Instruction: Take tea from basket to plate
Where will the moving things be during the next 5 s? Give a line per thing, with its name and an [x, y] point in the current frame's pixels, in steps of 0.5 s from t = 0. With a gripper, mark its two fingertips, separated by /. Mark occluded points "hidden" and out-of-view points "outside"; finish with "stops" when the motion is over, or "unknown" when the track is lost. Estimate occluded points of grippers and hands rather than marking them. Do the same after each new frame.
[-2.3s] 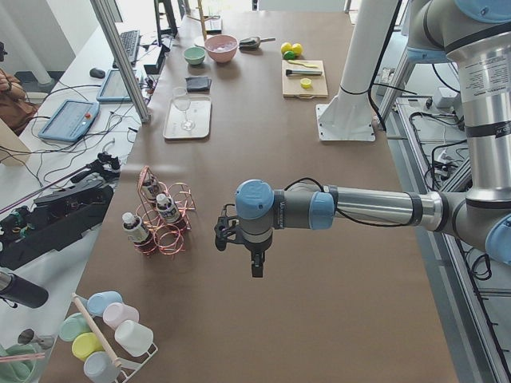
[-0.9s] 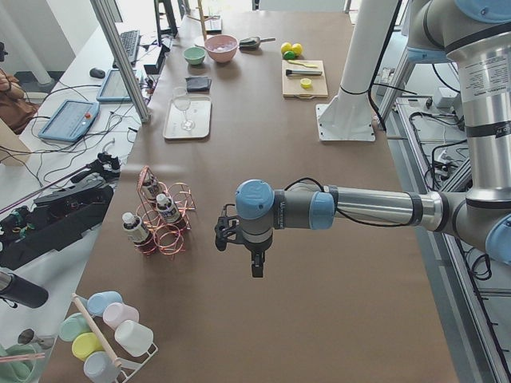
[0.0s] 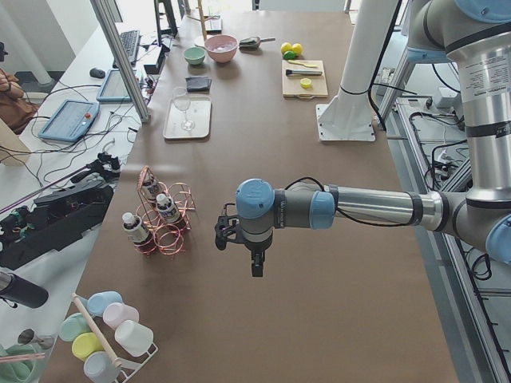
copper wire basket: [164, 214] [164, 214] [164, 214] [164, 214] [164, 214] [164, 214] [164, 214] [164, 214] [166, 212] [174, 204] [188, 187]
tea bottle: [152, 190] [152, 190] [152, 190] [152, 190] [152, 190] [152, 190] [152, 190] [152, 190] [153, 188] [161, 180] [175, 164]
tea bottle: [170, 212] [170, 212] [170, 212] [170, 212] [170, 212] [170, 212] [170, 212] [170, 212] [172, 210] [181, 201] [196, 183]
tea bottle: [139, 233] [139, 233] [139, 233] [139, 233] [139, 233] [139, 233] [139, 233] [139, 233] [141, 231] [152, 222] [168, 203]
robot's left gripper: [259, 271]/[260, 243] [258, 271]/[260, 243] [260, 272]/[260, 243] [251, 263]/[242, 235] [210, 231]/[187, 212] [175, 200]/[145, 191] [152, 188]/[122, 183] [158, 182]/[130, 179] [155, 184]/[137, 183] [151, 179]/[143, 178] [175, 140]/[168, 139]

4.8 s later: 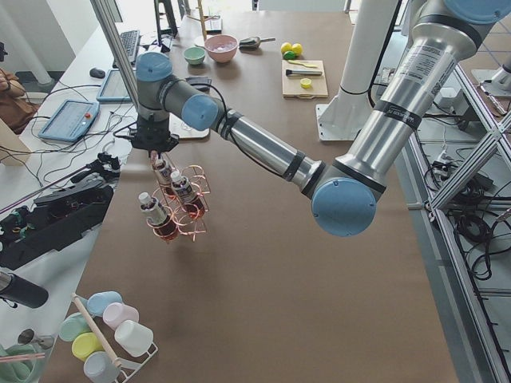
copper wire basket: [179, 199] [204, 164] [228, 129] [252, 96] [259, 97] [265, 99] stops
tea bottle: [165, 176] [191, 144] [217, 112] [242, 82] [249, 85] [256, 87] stops
tea bottle: [187, 195] [212, 161] [237, 128] [261, 97] [267, 98] [273, 100] stops
tea bottle: [158, 216] [186, 180] [214, 144] [241, 109] [247, 110] [253, 111] [256, 112] stops
robot's left gripper: [160, 157]/[152, 156] [204, 114]/[198, 113] [231, 77]/[226, 77] [255, 62]/[250, 62] [267, 61]/[262, 61] [268, 64]/[263, 64] stops
robot's right gripper: [255, 7]/[256, 0] [255, 7]/[256, 0] [255, 7]/[256, 0] [255, 7]/[256, 1] [255, 10]/[256, 3] [253, 16]/[252, 12] [248, 28]/[241, 25] [241, 43]/[229, 40] [237, 48]/[222, 46] [247, 46]/[230, 45] [259, 47]/[241, 48]

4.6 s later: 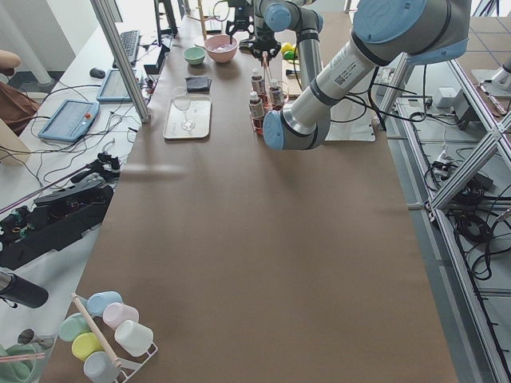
tea bottle: [259, 89] [259, 89] [259, 89] [259, 89] [259, 89] [259, 89] [258, 85] [256, 79] [250, 70] [225, 57] [199, 47]
robot's right gripper: [248, 45]/[231, 45] [260, 48]/[243, 49] [269, 59]/[251, 61] [269, 66]/[252, 67] [265, 71]/[248, 71] [264, 74]/[251, 75] [260, 75]/[253, 75] [257, 65]/[250, 65] [249, 50]/[242, 50] [227, 28]/[221, 27] [196, 26]/[190, 24]

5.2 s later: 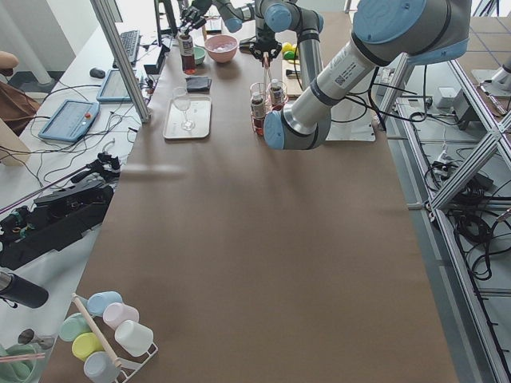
copper wire basket: [268, 101] [268, 101] [268, 101] [268, 101] [264, 98] [260, 95] [250, 102] [232, 128] [213, 153] [195, 177] [176, 199]
tea bottle: [187, 52] [184, 69] [184, 82] [188, 91] [188, 91] [188, 91] [188, 91] hidden hidden hidden hidden
tea bottle: [276, 101] [276, 101] [276, 101] [276, 100] [272, 98] [268, 96] [258, 103] [241, 127] [223, 151] [204, 174] [186, 196]
tea bottle: [258, 113] [258, 113] [258, 113] [258, 113] [253, 110] [247, 107] [237, 115] [216, 141] [196, 168] [175, 192] [155, 216]
robot's left gripper: [268, 67]/[263, 67] [268, 67]/[263, 67] [268, 68]/[263, 68] [268, 68]/[264, 68] [269, 67]/[264, 68] [266, 66]/[261, 66] [253, 59]/[248, 59] [239, 68]/[233, 68] [213, 105]/[206, 105] [179, 150]/[172, 150] [153, 182]/[146, 182]
robot's right gripper: [185, 34]/[180, 31] [178, 56]/[174, 53] [180, 70]/[176, 67] [184, 76]/[180, 73] [186, 78]/[182, 75] [189, 78]/[181, 73] [190, 76]/[179, 68] [190, 69]/[178, 62] [192, 60]/[179, 54] [196, 59]/[185, 53] [212, 54]/[205, 50]

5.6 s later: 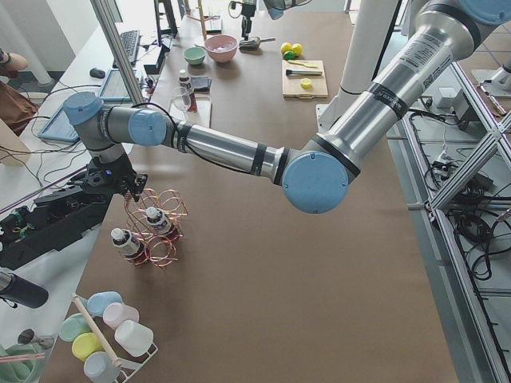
robot's left gripper: [138, 201]/[130, 201] [138, 199]/[124, 199] [157, 187]/[128, 184] [201, 201]/[175, 188] [224, 235]/[209, 212] [229, 261]/[225, 233] [228, 271]/[229, 244] [228, 271]/[233, 244] [233, 270]/[238, 243] stops
robot's right gripper: [246, 41]/[243, 38] [250, 30]/[251, 27] [251, 27]/[255, 19] [251, 20]/[253, 11] stops

